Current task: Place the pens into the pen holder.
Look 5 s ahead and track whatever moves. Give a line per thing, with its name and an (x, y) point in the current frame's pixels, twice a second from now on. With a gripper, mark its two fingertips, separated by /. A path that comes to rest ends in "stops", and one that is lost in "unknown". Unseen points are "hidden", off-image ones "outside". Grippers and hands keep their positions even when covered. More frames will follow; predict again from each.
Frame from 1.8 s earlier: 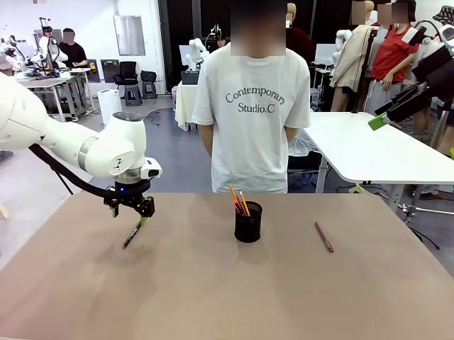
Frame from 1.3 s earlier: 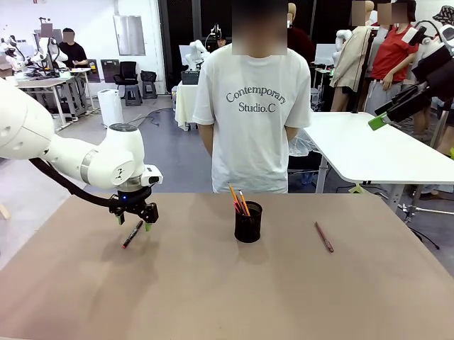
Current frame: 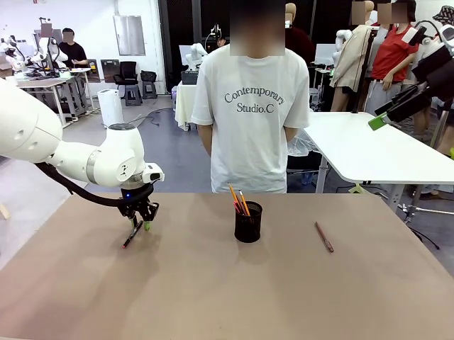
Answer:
black pen with pink ends: (133, 234) (135, 231) (144, 216) (169, 183) (179, 177) (190, 170) (200, 163) (211, 156) (222, 156) (235, 164) (248, 173)
robot's left gripper: (147, 228)/(135, 226) (142, 228)/(139, 227) (152, 211)/(148, 210) (177, 175)/(175, 176) (180, 171)/(178, 171) (180, 171)/(178, 171) (194, 157)/(192, 158) (212, 130)/(212, 131) (234, 142)/(233, 141) (247, 147)/(246, 147) (250, 151)/(249, 151)

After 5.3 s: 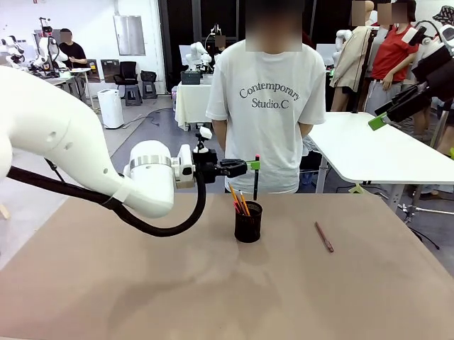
black pen with pink ends: (256, 178) (253, 196) (250, 214) stops
robot's left gripper: (260, 166)/(259, 165) (261, 178)/(260, 177) (260, 179)/(257, 174) (258, 180)/(253, 170) (254, 178)/(249, 166) (224, 174)/(220, 163) (189, 159)/(185, 149) (179, 149)/(174, 140) stops

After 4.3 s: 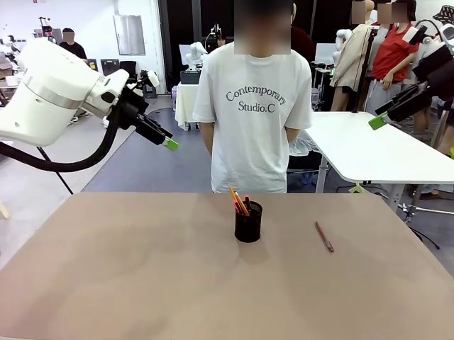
robot's right gripper: (377, 117)/(370, 127) (377, 117)/(370, 127) (377, 117)/(370, 127) (353, 129)/(341, 132) (355, 160)/(336, 168) (359, 189)/(338, 199) (359, 185)/(338, 195) (351, 209)/(321, 211) (342, 224)/(312, 224) (343, 225)/(313, 225) (341, 229)/(312, 228)

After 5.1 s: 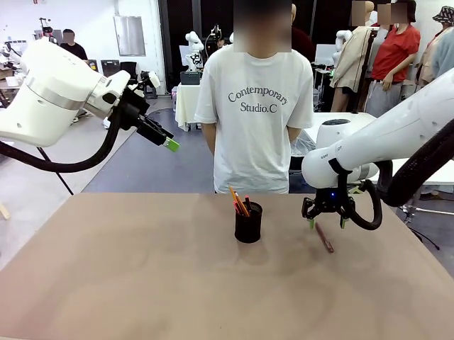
reddish-brown pen: (324, 237) (324, 237) (324, 237) (324, 238) (322, 237) (309, 211) (300, 185) (297, 177) (287, 165) (271, 156) (265, 164)
robot's right gripper: (341, 229)/(312, 228) (338, 230)/(310, 229) (330, 231)/(313, 230) (322, 231)/(318, 231) (319, 230)/(316, 230) (302, 203)/(300, 201) (292, 171)/(290, 171) (291, 162)/(290, 162) (284, 154)/(283, 154) (269, 144)/(268, 145) (258, 157)/(257, 158)

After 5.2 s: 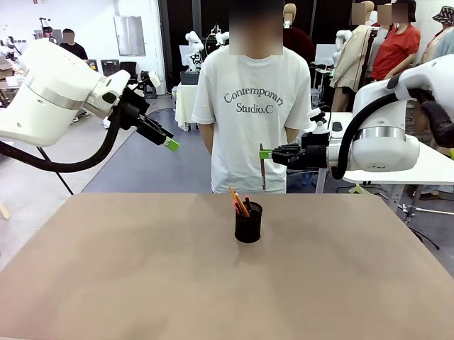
reddish-brown pen: (262, 166) (262, 171) (260, 176) (255, 181) (253, 215) stops
robot's right gripper: (260, 155)/(259, 156) (259, 160)/(259, 160) (257, 165)/(256, 166) (252, 169)/(252, 169) (249, 175)/(247, 177) (252, 173)/(248, 181) (254, 175)/(252, 184) (258, 179)/(256, 186) (270, 167)/(270, 174) (306, 145)/(308, 154) (343, 123)/(344, 131)

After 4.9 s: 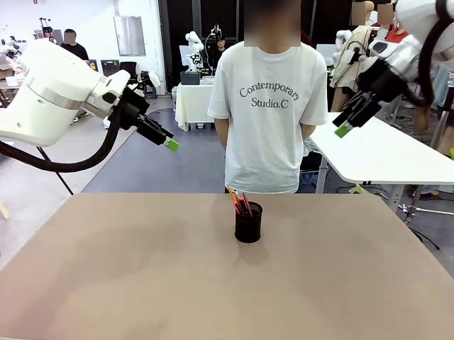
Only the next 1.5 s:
robot's right gripper: (336, 126)/(338, 135) (357, 117)/(357, 124) (351, 120)/(353, 127) (351, 121)/(353, 128)

